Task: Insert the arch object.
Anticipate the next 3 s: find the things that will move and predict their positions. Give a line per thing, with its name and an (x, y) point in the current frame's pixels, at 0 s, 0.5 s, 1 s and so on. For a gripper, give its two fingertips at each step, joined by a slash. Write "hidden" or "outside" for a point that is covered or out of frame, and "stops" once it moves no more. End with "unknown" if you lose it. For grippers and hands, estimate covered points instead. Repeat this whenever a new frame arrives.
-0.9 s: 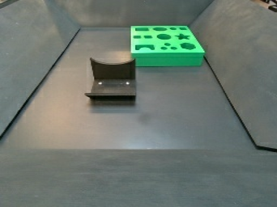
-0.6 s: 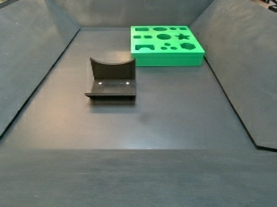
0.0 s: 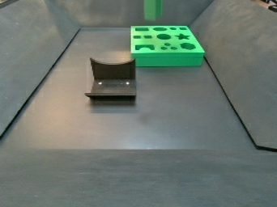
green arch peg: (153, 3) (149, 18) (143, 21) (143, 22) (144, 24) (146, 27) (147, 30)
robot gripper: outside (151, 13)/(148, 12) (145, 17)/(142, 15) (144, 18)/(143, 16) (144, 21)/(144, 18) (146, 24)/(146, 21) (148, 27)/(147, 24)

